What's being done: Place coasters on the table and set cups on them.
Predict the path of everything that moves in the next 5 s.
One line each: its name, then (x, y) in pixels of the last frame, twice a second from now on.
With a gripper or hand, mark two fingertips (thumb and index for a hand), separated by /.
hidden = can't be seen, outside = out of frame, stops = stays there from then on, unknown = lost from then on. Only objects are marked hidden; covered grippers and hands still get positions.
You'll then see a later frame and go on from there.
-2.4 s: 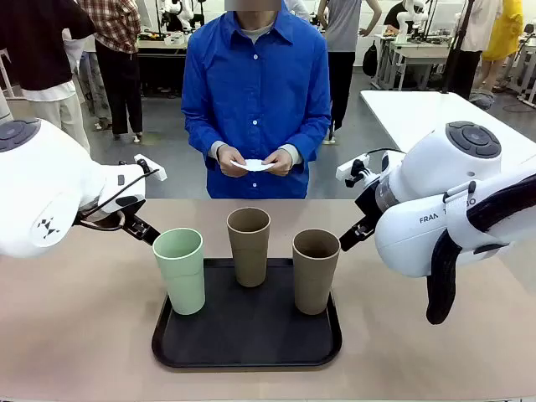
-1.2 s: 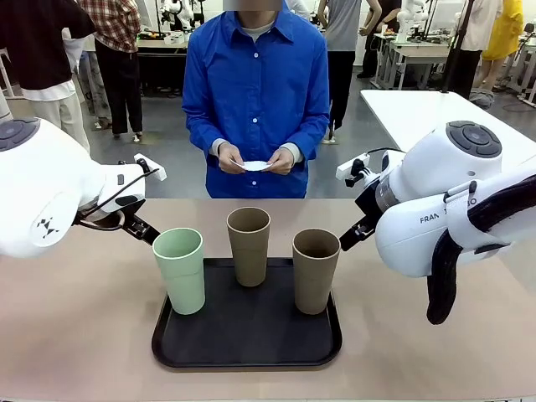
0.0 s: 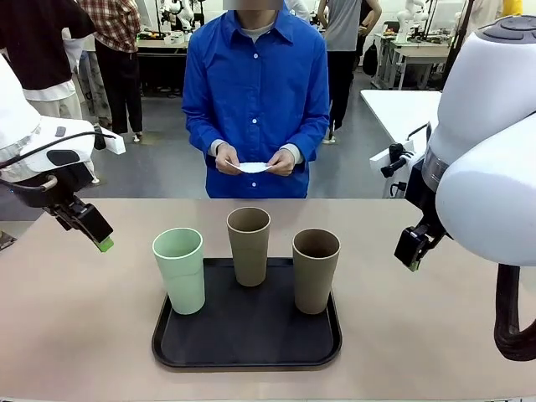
white paper coaster: (253, 168) (252, 167) (252, 167) (252, 167) (253, 169) (328, 199) (404, 231) (407, 236) stops
stack of white paper coasters: (248, 168) (246, 168) (246, 167) (246, 167) (248, 169) (246, 169) (243, 168) (241, 168) (234, 169) (230, 170) (237, 173)
hand on the left: (238, 165)/(240, 172) (236, 165)/(239, 172) (236, 164)/(239, 171) (236, 164)/(240, 171) (239, 167)/(243, 173) (237, 166)/(242, 173) (233, 164)/(240, 172) (231, 166)/(238, 172) (224, 166)/(232, 174) (220, 167)/(228, 174) (228, 172)/(232, 177)
hand on the right: (268, 165)/(267, 171) (265, 165)/(265, 171) (265, 164)/(265, 171) (267, 165)/(265, 171) (269, 166)/(265, 172) (336, 193)/(338, 193) (389, 216)/(397, 212) (321, 189)/(325, 193) (261, 173)/(260, 179) (237, 168)/(234, 174) (245, 170)/(244, 176)
robot's left gripper: (106, 248)/(75, 227) (109, 222)/(91, 225) (35, 140)/(41, 184) (3, 147)/(8, 193) (9, 154)/(11, 200) stops
robot's right gripper: (448, 237)/(409, 265) (451, 250)/(418, 247) (505, 216)/(498, 167) outside (532, 234)/(523, 181) stops

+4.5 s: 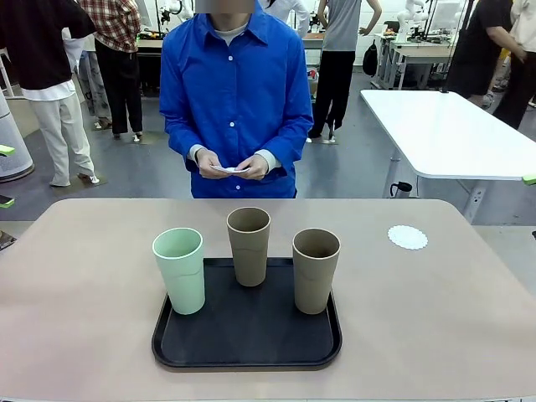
stack of white paper coasters: (230, 170) (237, 173) (250, 173) (249, 173) stops
hand on the left: (220, 167)/(228, 174) (228, 172)/(232, 177) (241, 172)/(244, 178) stops
hand on the right: (237, 168)/(234, 174) (245, 170)/(244, 176) (260, 171)/(258, 178) (259, 170)/(259, 176) (258, 169)/(260, 175) stops
robot's right gripper: (534, 236)/(523, 184) (534, 236)/(523, 184) (527, 227)/(508, 197) (461, 204)/(457, 209) (406, 185)/(397, 187) (406, 173)/(400, 183) (396, 181)/(400, 210) (386, 208)/(396, 232) (379, 217)/(389, 240) (379, 217)/(389, 240) (363, 231)/(372, 255)

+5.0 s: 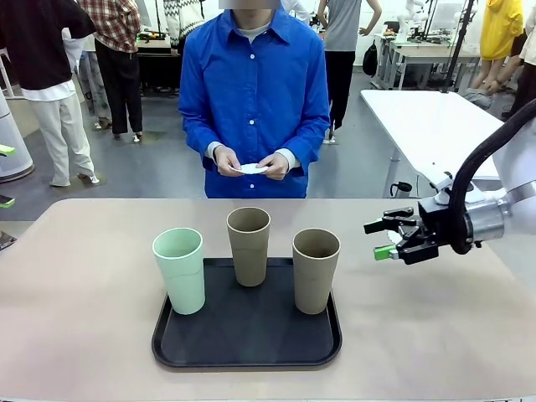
brown plastic cup: (316, 271) (316, 271) (316, 271) (316, 271) (316, 271) (316, 271) (316, 271) (316, 271) (314, 271) (318, 263) (326, 223)
robot's right gripper: (363, 231)/(372, 255) (341, 241)/(348, 268) (340, 243)/(347, 270) (338, 246)/(346, 272) (330, 256)/(339, 283) (324, 259)/(334, 286) (317, 262)/(328, 289) (310, 265)/(321, 293) (302, 277)/(305, 285) (304, 266)/(314, 289) (318, 214)/(326, 241)

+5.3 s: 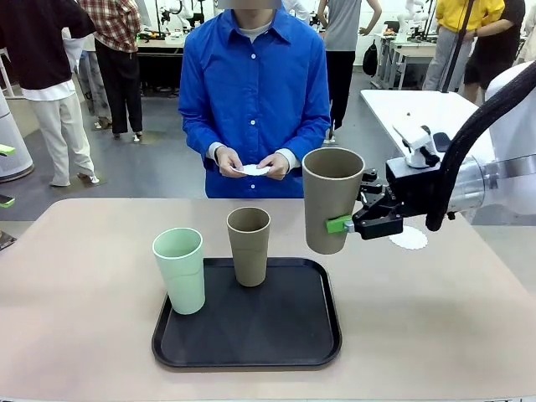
brown plastic cup: (332, 199) (386, 165) (443, 134) (467, 140) (470, 143) (456, 157) (440, 175) (427, 188) (422, 197) (420, 199) (420, 201)
robot's right gripper: (319, 200)/(325, 226) (337, 191)/(341, 212) (431, 137)/(431, 147) (463, 145)/(458, 153) (461, 147)/(457, 155) (422, 174)/(419, 186) (423, 178)/(424, 193) (416, 191)/(420, 204) (412, 199)/(415, 210) stops

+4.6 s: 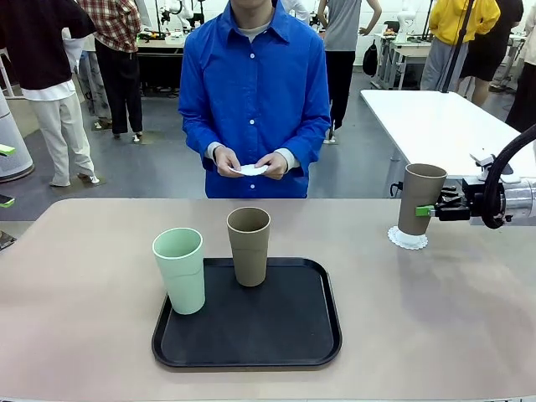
brown plastic cup: (420, 199) (420, 202) (420, 205) (417, 208) stops
robot's right gripper: (412, 199)/(415, 211) (411, 202)/(415, 215) (411, 205)/(416, 219) (406, 207)/(411, 221) (406, 209)/(411, 223) (406, 208)/(413, 224) (406, 210)/(414, 226) (411, 211)/(421, 228) (416, 211)/(425, 228) (423, 210)/(432, 225) (439, 209)/(442, 220)

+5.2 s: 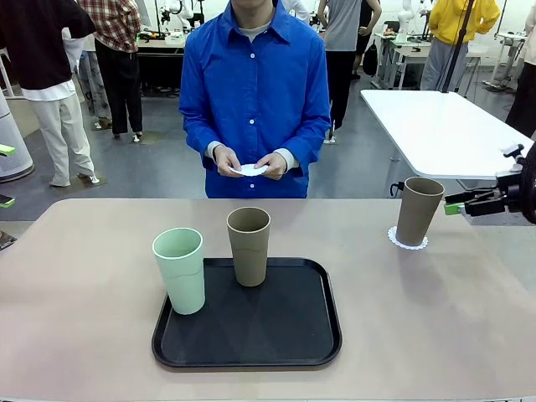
robot's right gripper: (447, 202)/(446, 210) (464, 192)/(453, 199) (459, 185)/(440, 191) (460, 184)/(441, 190) (459, 184)/(440, 190) (461, 192)/(441, 196) (488, 241)/(460, 244) (486, 236)/(462, 237) outside outside outside

